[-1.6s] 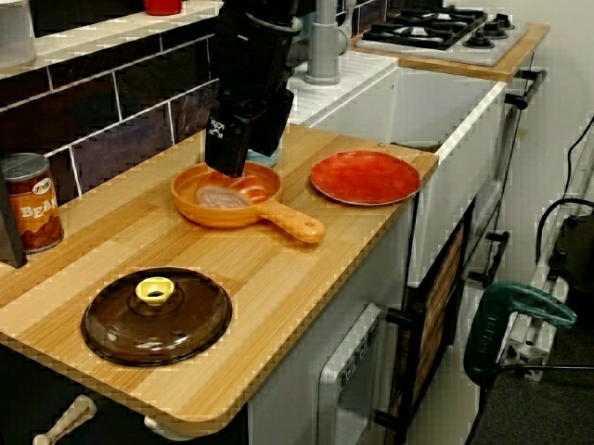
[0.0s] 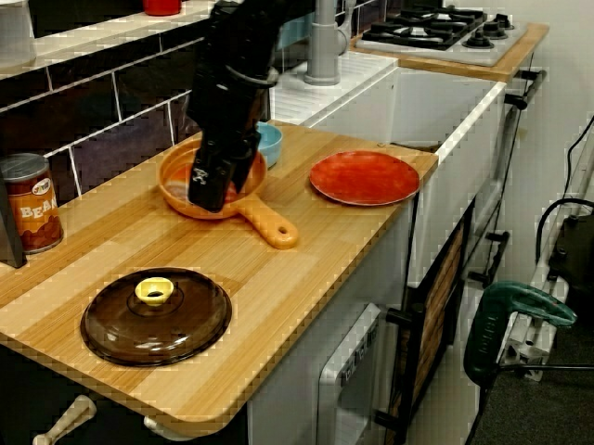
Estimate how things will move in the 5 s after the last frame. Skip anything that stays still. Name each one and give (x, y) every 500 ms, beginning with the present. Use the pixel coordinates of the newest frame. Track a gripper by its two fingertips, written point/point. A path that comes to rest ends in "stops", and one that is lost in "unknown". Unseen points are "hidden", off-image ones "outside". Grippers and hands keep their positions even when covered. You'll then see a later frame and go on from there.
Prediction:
salmon sushi toy: (206, 184) (220, 157) (233, 131) (278, 119) (309, 125) (331, 133) (345, 142) (345, 153) (346, 163) (350, 165) (352, 165)
orange frying pan: (221, 185) (231, 190) (242, 195) stops
black robot gripper: (209, 208)/(236, 188) (225, 181)/(253, 162) (241, 154)/(270, 135) (285, 139)/(313, 124) (315, 142)/(342, 131) (336, 148)/(363, 140) (346, 154)/(375, 146) (342, 158)/(374, 148) (337, 162)/(373, 151) (330, 155)/(368, 137) (314, 169)/(353, 149)

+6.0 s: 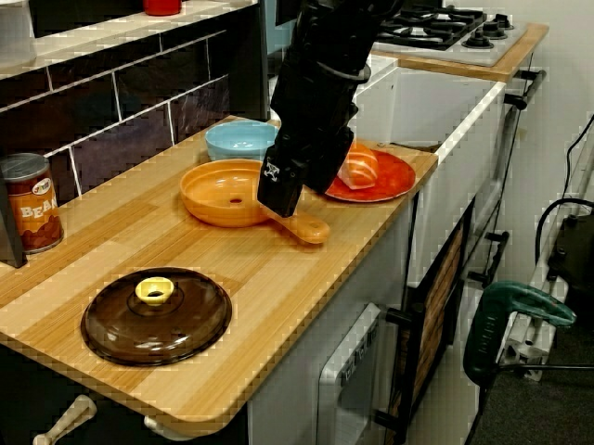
orange frying pan: (245, 197) (245, 197) (245, 197) (245, 198) (244, 200) (254, 176) (246, 176) (252, 140) (260, 108) (271, 84) (282, 48)
black robot gripper: (278, 211)/(317, 189) (277, 221)/(315, 199) (277, 231)/(314, 208) (279, 238)/(314, 215) (289, 235)/(313, 214) (298, 211)/(323, 188) (296, 211)/(323, 188) (306, 178)/(334, 156) (315, 148)/(344, 128) (322, 124)/(352, 106) (330, 89)/(361, 73)

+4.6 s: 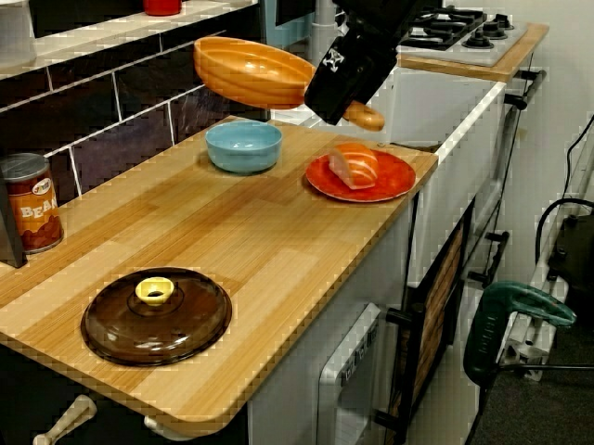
orange frying pan: (273, 79) (284, 40) (298, 13) (318, 5) (312, 2) (299, 2) (272, 2) (250, 10) (244, 21) (238, 32) (235, 53)
black robot gripper: (324, 119)/(354, 102) (332, 81)/(362, 65) (343, 54)/(374, 38) (360, 41)/(390, 25) (351, 36)/(379, 18) (335, 33)/(361, 13) (307, 32)/(332, 9) (286, 41)/(312, 18) (281, 56)/(309, 34) (277, 71)/(305, 49) (275, 93)/(304, 72)

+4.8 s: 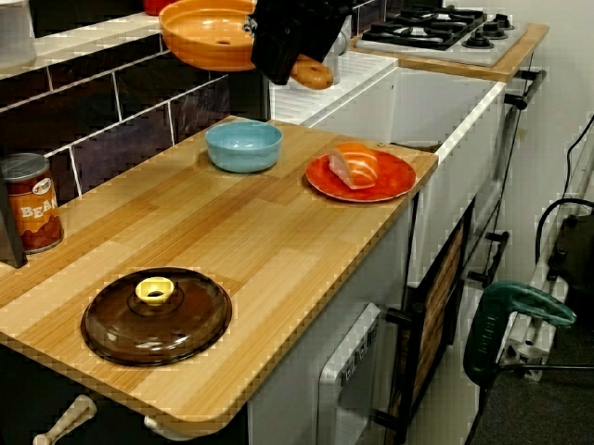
orange frying pan: (234, 39) (236, 74) (235, 89) (234, 98) (233, 108) (233, 123) (234, 141) (235, 159) (235, 174) (236, 189) (237, 204)
black robot gripper: (274, 80)/(303, 58) (276, 114)/(306, 92) (275, 128)/(304, 107) (272, 138)/(302, 116) (270, 148)/(300, 126) (270, 162)/(299, 140) (271, 179)/(300, 158) (271, 195)/(301, 174) (268, 208)/(302, 187) (266, 221)/(303, 200) (263, 234)/(303, 212)

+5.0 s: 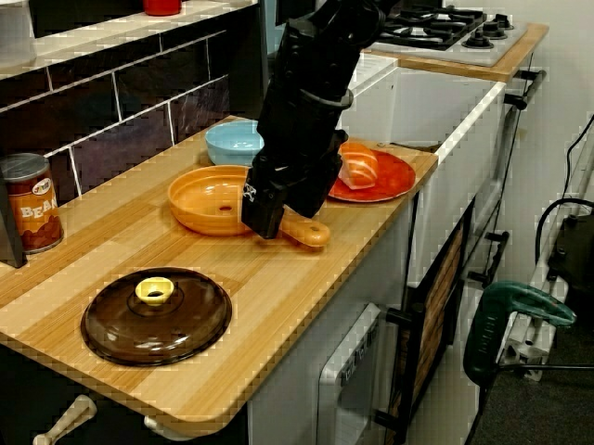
black robot gripper: (263, 234)/(303, 212) (261, 232)/(304, 208) (260, 231)/(305, 204) (222, 258)/(273, 226) (186, 280)/(242, 244) (153, 296)/(210, 256) (138, 300)/(197, 260) (127, 301)/(187, 262) (130, 305)/(189, 267) (138, 319)/(190, 281) (149, 312)/(188, 283)

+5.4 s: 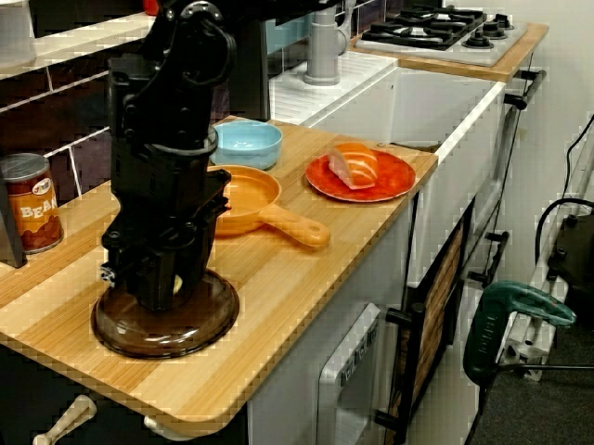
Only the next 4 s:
brown lid with yellow knob: (165, 311) (182, 278) (199, 245) (216, 211) (231, 190) (247, 172) (252, 164) (240, 172) (228, 181)
black robot gripper: (157, 307)/(187, 284) (174, 272)/(203, 252) (191, 238)/(220, 221) (208, 203)/(237, 189) (224, 181)/(252, 169) (240, 162)/(267, 153) (245, 154)/(271, 146) (233, 162)/(260, 154) (222, 171)/(249, 161)

